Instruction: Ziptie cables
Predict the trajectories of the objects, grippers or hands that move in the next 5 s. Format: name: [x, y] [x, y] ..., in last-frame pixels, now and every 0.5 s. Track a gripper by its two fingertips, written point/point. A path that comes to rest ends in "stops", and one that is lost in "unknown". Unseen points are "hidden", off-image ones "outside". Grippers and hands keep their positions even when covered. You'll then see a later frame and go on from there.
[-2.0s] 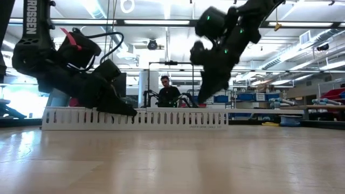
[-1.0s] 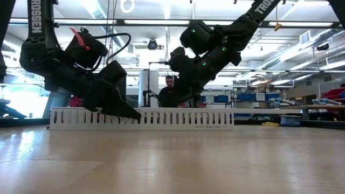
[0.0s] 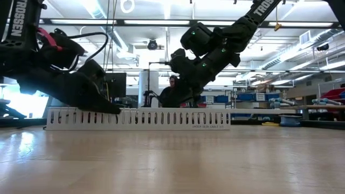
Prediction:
white slotted cable duct: [138, 119] [144, 119] [159, 119] [161, 119] [162, 119] [165, 119] stops
white duct cover: [217, 110] [223, 110] [236, 110] [236, 110] [237, 110] [235, 110] stops
bundle of thin cables: [131, 122] [137, 122] [152, 122] [154, 122] [155, 122] [158, 122] stops
robot's left gripper: [121, 120]/[117, 117] [125, 119]/[123, 118] [141, 117]/[140, 118] [143, 117]/[142, 117] [144, 117]/[144, 117] [148, 114]/[148, 114] [147, 117]/[147, 117] [148, 116]/[148, 116] [149, 114]/[150, 114] [154, 103]/[154, 103] [138, 110]/[136, 110]
robot's right gripper: [169, 114]/[169, 114] [172, 97]/[172, 97] [172, 113]/[172, 113] [162, 100]/[162, 100] [175, 116]/[175, 116] [155, 116]/[155, 116] [165, 96]/[165, 96] [161, 121]/[161, 121] [156, 120]/[156, 120] stops

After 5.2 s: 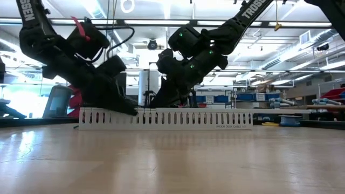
white slotted cable duct: [166, 119] [170, 119] [170, 119] [176, 119] [180, 119] [181, 119] [180, 119] [180, 119] [179, 119] [178, 119] [176, 119]
white duct cover: [233, 110] [235, 110] [235, 110] [243, 110] [249, 110] [251, 110] [251, 110] [250, 110] [243, 110] [241, 110] [236, 110]
bundle of thin cables: [159, 122] [163, 122] [163, 122] [169, 122] [172, 122] [173, 122] [172, 122] [172, 122] [171, 122] [170, 122] [168, 122]
robot's left gripper: [137, 113]/[136, 114] [148, 121]/[149, 124] [154, 115]/[155, 116] [160, 119]/[162, 119] [160, 120]/[162, 119] [164, 116]/[166, 116] [162, 120]/[163, 121] [160, 123]/[160, 124] [160, 122]/[161, 123] [161, 122]/[161, 122] [150, 125]/[148, 126]
robot's right gripper: [156, 120]/[156, 120] [157, 120]/[157, 120] [157, 120]/[157, 120] [155, 106]/[155, 106] [186, 96]/[186, 96] [198, 107]/[198, 107] [199, 108]/[199, 108] [204, 93]/[204, 93] [208, 115]/[208, 115] [198, 117]/[198, 117] [198, 117]/[198, 117]

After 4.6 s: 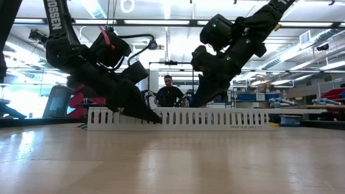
white slotted cable duct: [178, 119] [175, 119] [174, 119] [174, 119] [174, 119] [174, 119] [173, 119] [170, 119] stops
white duct cover: [240, 110] [235, 110] [234, 110] [234, 110] [229, 110] [219, 110] [218, 110] [214, 110] stops
bundle of thin cables: [170, 122] [168, 122] [167, 122] [167, 122] [166, 122] [166, 122] [165, 122] [162, 122] stops
robot's left gripper: [160, 121]/[160, 121] [149, 124]/[148, 125] [142, 123]/[142, 121] [143, 121]/[142, 121] [142, 123]/[141, 123] [144, 120]/[143, 120] [144, 121]/[143, 120] [135, 120]/[132, 115] [123, 123]/[120, 124] [125, 117]/[124, 117] [120, 120]/[119, 121]
robot's right gripper: [198, 117]/[198, 117] [198, 117]/[198, 117] [197, 117]/[197, 117] [194, 114]/[194, 114] [223, 103]/[223, 103] [181, 118]/[181, 118] [182, 118]/[182, 118] [182, 118]/[182, 118] [183, 118]/[183, 118] [182, 118]/[182, 118] [177, 113]/[177, 113]

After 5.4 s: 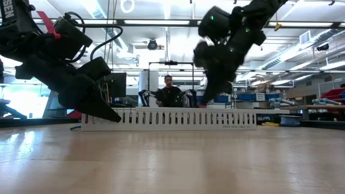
white slotted cable duct: [169, 119] [168, 119] [167, 119] [167, 119] [166, 119] [166, 119] [168, 119] [170, 119] [171, 119] [175, 119] [179, 119]
white duct cover: [212, 110] [211, 110] [206, 110] [198, 110] [190, 109] [187, 110] [189, 110] [191, 110] [191, 110] [185, 110] [184, 110]
bundle of thin cables: [161, 122] [161, 122] [160, 122] [160, 122] [158, 122] [158, 122] [159, 122] [161, 122] [163, 121] [166, 121] [170, 121]
robot's left gripper: [120, 121]/[119, 121] [121, 119]/[120, 120] [120, 120]/[119, 120] [121, 118]/[120, 118] [123, 117]/[119, 113] [109, 117]/[105, 113] [109, 120]/[109, 118] [109, 122]/[109, 123] [110, 120]/[109, 124] [113, 121]/[113, 123] [116, 121]/[115, 122]
robot's right gripper: [198, 100]/[198, 100] [157, 121]/[157, 121] [196, 104]/[196, 104] [159, 111]/[159, 111] [161, 113]/[161, 113] [168, 116]/[168, 116] [167, 116]/[167, 116] [167, 116]/[167, 116] [170, 99]/[170, 99] [180, 112]/[180, 112] [146, 102]/[146, 102]

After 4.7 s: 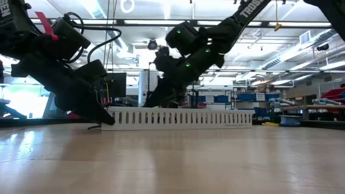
white slotted cable duct: [177, 119] [180, 119] [186, 119] stops
white duct cover: [182, 110] [185, 109] [189, 109] [187, 109] stops
bundle of thin cables: [168, 121] [171, 121] [177, 122] stops
robot's left gripper: [115, 121]/[114, 122] [116, 122]/[114, 123] [116, 122]/[112, 122] [116, 122]/[112, 122] [116, 122]/[112, 123] [115, 123]/[111, 123] [116, 123]/[111, 123] [120, 118]/[117, 117] [129, 106]/[127, 103] [152, 76]/[148, 66] [152, 74]/[151, 74]
robot's right gripper: [151, 112]/[151, 112] [149, 93]/[149, 93] [160, 108]/[160, 108] [155, 113]/[155, 113] [160, 117]/[160, 117] [169, 122]/[169, 122] [170, 112]/[170, 112] [181, 102]/[181, 102] [190, 103]/[190, 103] [215, 97]/[215, 97] [220, 111]/[220, 111]

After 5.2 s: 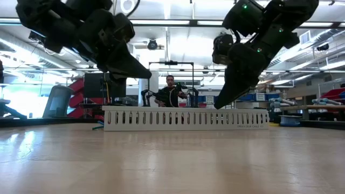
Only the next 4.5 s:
robot's left gripper: [150, 75]/[150, 74] [124, 59]/[124, 59] [104, 57]/[104, 57] [94, 55]/[94, 55] [92, 54]/[92, 54] [93, 55]/[93, 54] [93, 57]/[93, 57] [94, 58]/[94, 58] [96, 51]/[95, 51] [96, 48]/[96, 48]
robot's right gripper: [215, 105]/[215, 105] [228, 75]/[228, 75] [249, 64]/[249, 64] [260, 67]/[260, 67] [263, 64]/[263, 64] [264, 64]/[264, 64] [264, 64]/[264, 64] [264, 63]/[264, 63] stops

